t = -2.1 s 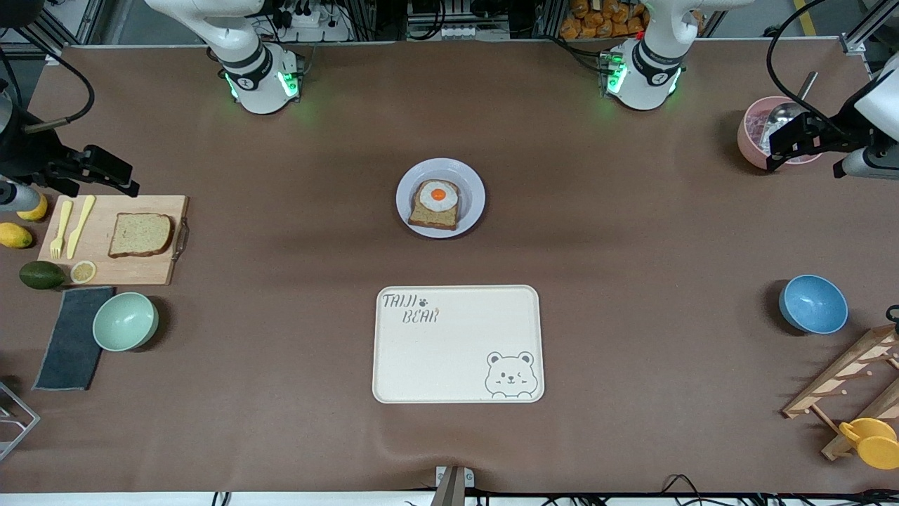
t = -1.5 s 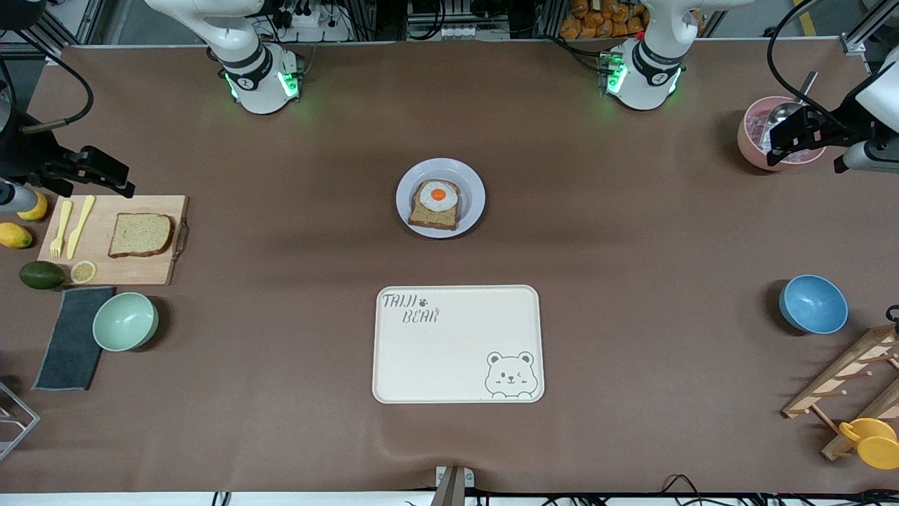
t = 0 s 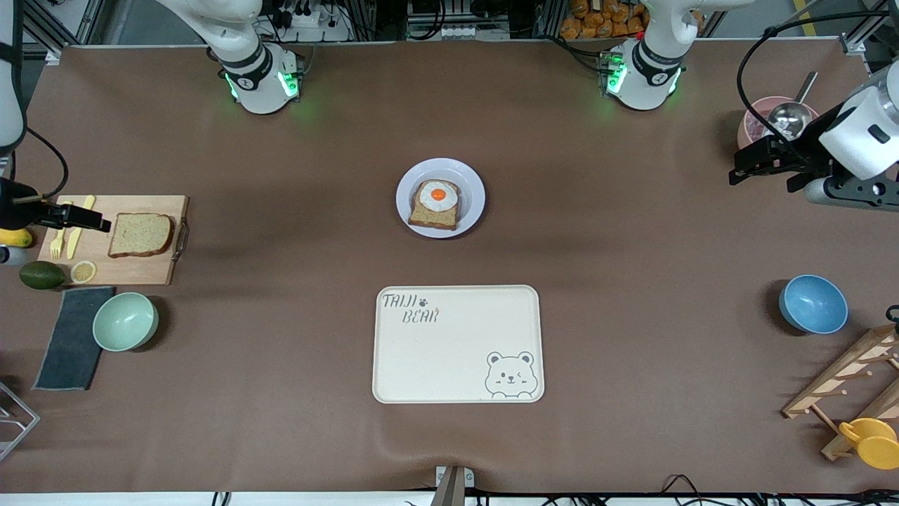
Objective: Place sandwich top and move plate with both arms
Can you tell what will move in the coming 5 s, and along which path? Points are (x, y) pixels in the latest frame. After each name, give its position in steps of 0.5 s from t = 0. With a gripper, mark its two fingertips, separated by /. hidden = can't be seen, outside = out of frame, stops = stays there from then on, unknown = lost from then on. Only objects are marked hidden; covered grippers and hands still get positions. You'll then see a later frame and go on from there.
plain bread slice: (140, 235) (140, 235) (140, 235) (140, 235) (140, 235) (140, 235) (140, 235) (143, 239) (143, 238) (187, 238) (237, 237)
robot's left gripper: (732, 180)/(785, 187) (707, 184)/(758, 192) (669, 193)/(717, 200) (610, 218)/(656, 221) (603, 225)/(648, 226) (606, 226)/(651, 228) (604, 226)/(649, 227) (606, 233)/(651, 234) stops
robot's right gripper: (65, 224)/(108, 227) (72, 241)/(107, 242) (76, 247)/(106, 244) (85, 250)/(112, 244) (97, 246)/(116, 241) (107, 243)/(119, 240) (115, 243)/(117, 242) (116, 247)/(118, 246) (111, 245)/(113, 245) (135, 247)/(136, 246) (207, 246)/(208, 246)

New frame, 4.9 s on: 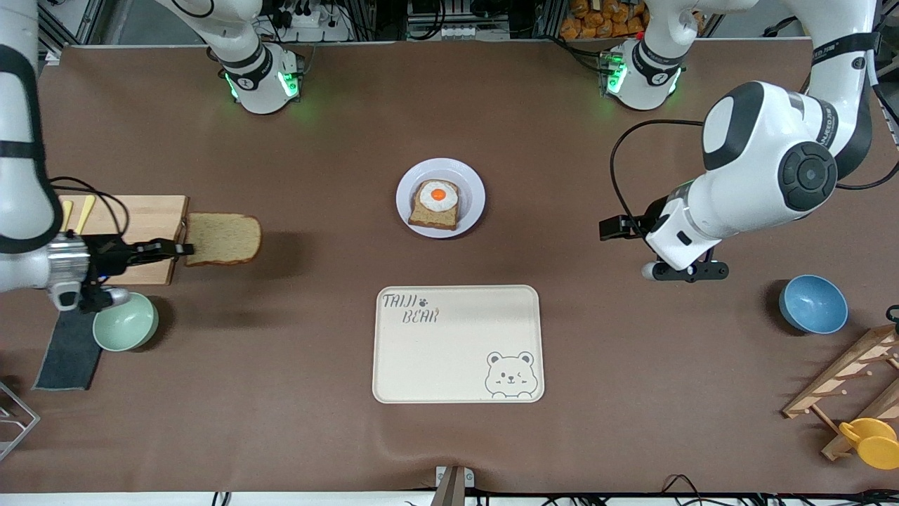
plain bread slice: (222, 239) (288, 232) (354, 226) (392, 215) (415, 201) (428, 195) (432, 196) stops
robot's left gripper: (602, 236)/(645, 236) (602, 236)/(645, 236) (600, 235)/(644, 235) (600, 235)/(643, 235) (599, 234)/(642, 234) (598, 233)/(641, 233) (598, 233)/(641, 233) (590, 230)/(632, 231) (566, 222)/(608, 224) (560, 223)/(601, 226) (528, 233)/(565, 235)
robot's right gripper: (190, 249)/(191, 248) (255, 242)/(257, 241) (331, 230)/(332, 230) (367, 218)/(369, 217) (386, 200)/(388, 200) (403, 191)/(404, 191) (407, 192)/(408, 192) (409, 195)/(414, 195) (397, 199)/(416, 200) (379, 220)/(395, 221) (338, 240)/(354, 239)

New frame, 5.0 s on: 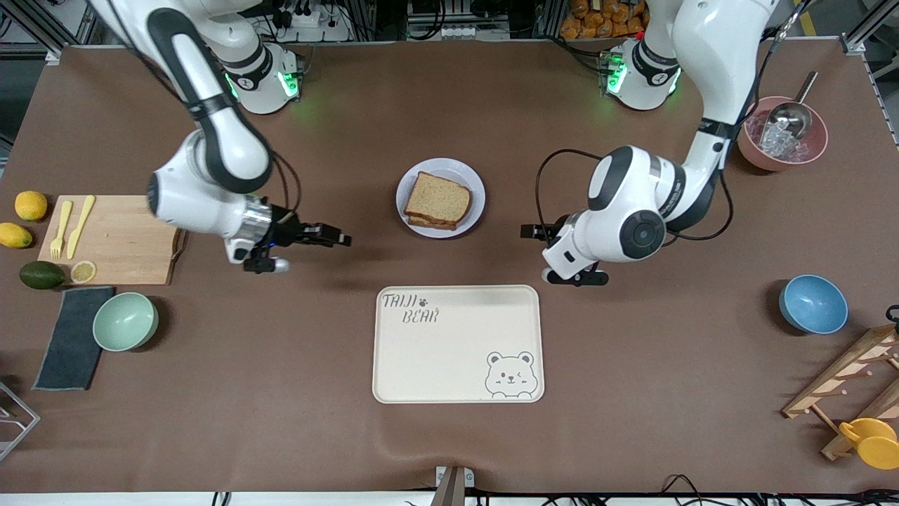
plain bread slice: (438, 200) (438, 200) (438, 200) (438, 200) (437, 199) (435, 198) (435, 198) (432, 198) (428, 198) (433, 207) (439, 222)
white round plate: (441, 198) (441, 198) (441, 198) (441, 198) (441, 198) (441, 198) (441, 198) (439, 198) (437, 198) (442, 205) (451, 218)
bread slice with fried egg: (435, 205) (435, 205) (435, 205) (435, 205) (435, 205) (435, 205) (435, 205) (433, 205) (430, 205) (436, 214) (444, 228)
robot's left gripper: (526, 232)/(563, 234) (504, 220)/(538, 222) (486, 207)/(518, 211) (479, 204)/(510, 210) (472, 203)/(503, 210) (466, 200)/(497, 207) (464, 197)/(492, 204) (466, 196)/(474, 198) (463, 194)/(467, 195) (469, 205)/(473, 205) (476, 217)/(478, 217)
robot's right gripper: (332, 242)/(349, 240) (241, 251)/(263, 249) (151, 241)/(186, 243) (103, 198)/(149, 203) (87, 199)/(139, 204) (79, 215)/(131, 220) (86, 211)/(137, 216) stops

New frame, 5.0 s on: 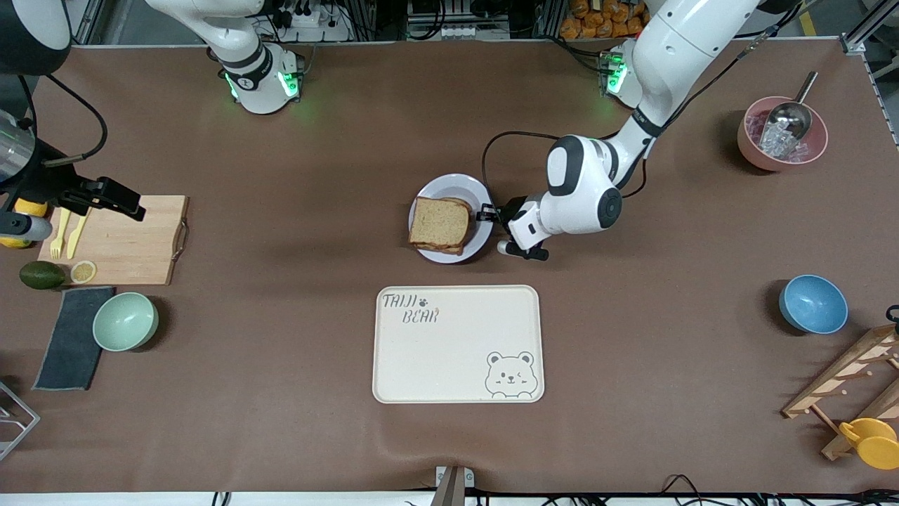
plain bread slice: (440, 222) (437, 223) (437, 222) (442, 225) (450, 228) (447, 239) (456, 266) (472, 301) (462, 308) (453, 320) (444, 332)
white round plate: (451, 218) (454, 218) (454, 218) (459, 220) (465, 224) (460, 233) (469, 258) (482, 292) (474, 301) (464, 312) (454, 324)
bread slice with fried egg: (444, 228) (444, 228) (444, 228) (449, 230) (455, 233) (452, 243) (462, 268) (476, 302) (467, 311) (458, 322) (449, 333)
robot's left gripper: (476, 217)/(479, 217) (472, 214)/(474, 215) (472, 214)/(474, 215) (478, 217)/(480, 218) (489, 220)/(491, 221) (485, 226)/(487, 227) (495, 252)/(496, 252) (509, 285)/(510, 286) (499, 295)/(500, 295) (494, 312)/(495, 312) (479, 316)/(480, 316)

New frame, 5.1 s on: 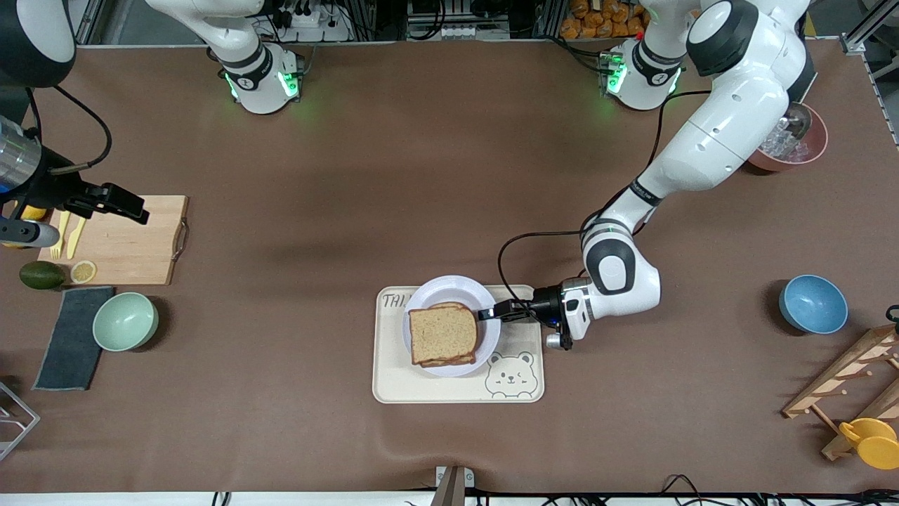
robot's left gripper: (478, 317)/(479, 318) (481, 324)/(482, 324) (483, 328)/(488, 330) (492, 332)/(506, 340) (513, 326)/(532, 339) (550, 321)/(575, 336) (605, 317)/(639, 329) (663, 289)/(704, 298) (685, 224)/(734, 225) (702, 189)/(758, 194) (750, 177)/(811, 182)

